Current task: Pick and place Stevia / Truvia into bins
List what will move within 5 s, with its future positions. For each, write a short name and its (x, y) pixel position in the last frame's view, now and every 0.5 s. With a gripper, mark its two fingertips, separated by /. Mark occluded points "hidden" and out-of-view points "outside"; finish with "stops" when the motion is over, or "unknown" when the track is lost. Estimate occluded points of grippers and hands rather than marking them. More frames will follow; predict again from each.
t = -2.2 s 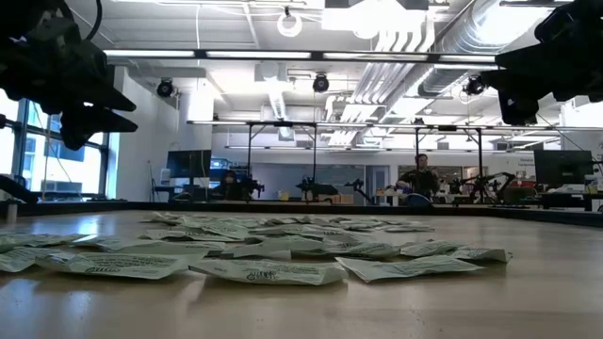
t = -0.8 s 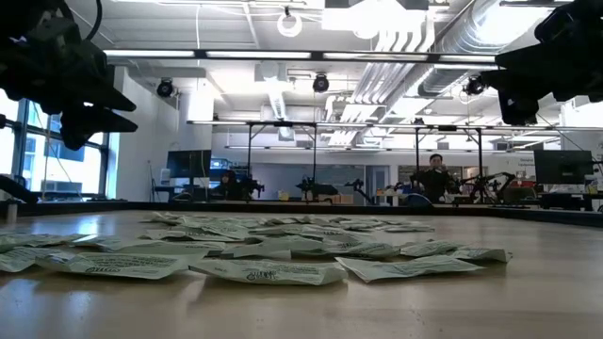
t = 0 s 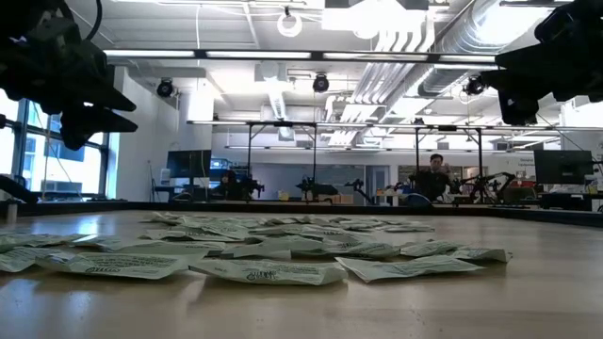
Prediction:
robot's left gripper: (137, 131)/(135, 111) (137, 131)/(135, 111) (137, 131)/(135, 111) (137, 131)/(135, 111) (137, 131)/(135, 111) (137, 131)/(135, 111) (154, 96)/(154, 69) (158, 81)/(161, 56) (159, 82)/(161, 56) (158, 88)/(161, 61) (158, 88)/(161, 62)
robot's right gripper: (495, 66)/(481, 79) (495, 66)/(481, 79) (495, 66)/(481, 79) (495, 66)/(481, 79) (495, 66)/(481, 79) (495, 66)/(481, 79) (487, 69)/(476, 81) (475, 38)/(474, 54) (483, 45)/(484, 62) (480, 49)/(484, 62) (482, 37)/(482, 54)

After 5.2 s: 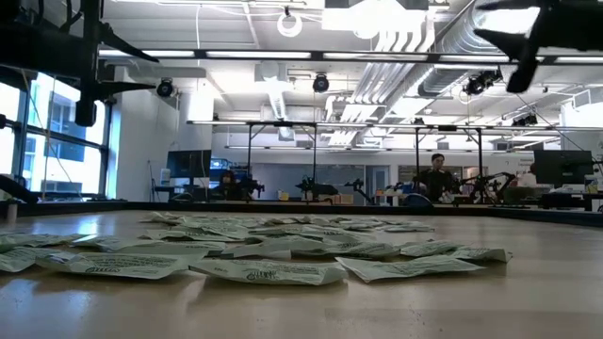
green sweetener packet: (408, 229) (408, 229) (408, 229) (408, 229) (408, 229) (409, 229) (412, 229) (427, 215) (490, 163) hidden hidden
robot's left gripper: (158, 87)/(161, 61) (158, 88)/(161, 62) (157, 90)/(160, 63) (155, 99)/(159, 73) (153, 104)/(158, 77) (153, 104)/(158, 78) (152, 108)/(157, 82) stops
robot's right gripper: (473, 7)/(469, 27) (429, 109)/(434, 122) (416, 137)/(416, 143) (436, 198)/(413, 193) (416, 215)/(397, 211) (416, 233)/(398, 229) (414, 233)/(410, 233) (415, 220)/(415, 220) (548, 150)/(548, 150) outside outside

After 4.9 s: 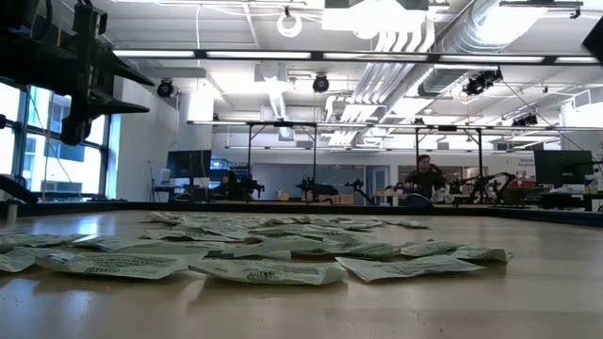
green sweetener packet: (413, 224) (413, 224) (413, 224) (413, 224) (413, 224) (416, 225) (432, 223) (568, 117) hidden hidden hidden
robot's right gripper: outside outside (572, 158)/(546, 158) (440, 165)/(453, 167) (417, 218)/(433, 217) (410, 234)/(425, 233) (429, 220)/(430, 220) (576, 119)/(576, 120) outside (417, 160)/(434, 164) (398, 207)/(407, 206)

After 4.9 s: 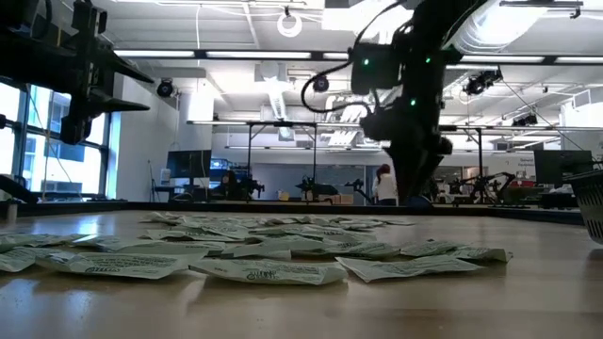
green sweetener packet: (397, 222) (421, 187) (444, 153) (459, 132) hidden hidden hidden hidden hidden hidden hidden
green sweetener packet: (354, 227) (354, 227) (354, 227) (354, 227) (354, 227) (354, 227) (354, 227) (442, 180) (530, 133) hidden hidden
robot's right gripper: (402, 199)/(412, 199) (396, 229)/(403, 226) (412, 205)/(413, 205) (561, 112)/(561, 113) outside (412, 158)/(428, 172) (342, 207)/(354, 212) (352, 236)/(357, 236) (426, 145)/(426, 146) outside (461, 141)/(475, 148)

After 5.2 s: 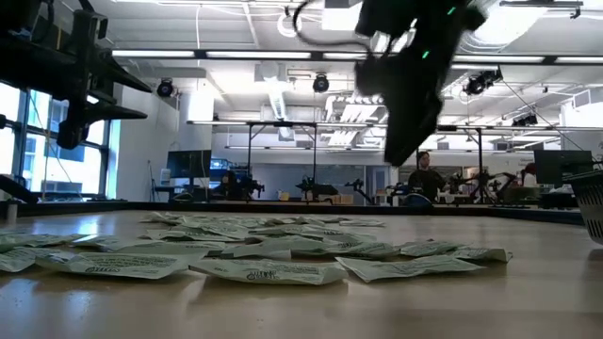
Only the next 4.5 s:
green sweetener packet: (363, 223) (363, 223) (373, 224) (432, 144) (588, 102) hidden hidden hidden hidden hidden
robot's left gripper: (148, 118)/(154, 93) (148, 118)/(155, 93) (147, 121)/(155, 96) (147, 121)/(155, 98) (152, 108)/(155, 82) (151, 109)/(154, 83) (186, 124)/(186, 106) (178, 162)/(165, 149) (187, 204)/(171, 203) (165, 223)/(162, 223)
robot's right gripper: (387, 163)/(392, 169) (362, 217)/(356, 215) (385, 233)/(384, 233) (427, 137)/(427, 137) outside outside (473, 121)/(499, 127) (420, 154)/(444, 154) (422, 178)/(441, 179) (417, 167)/(432, 170)

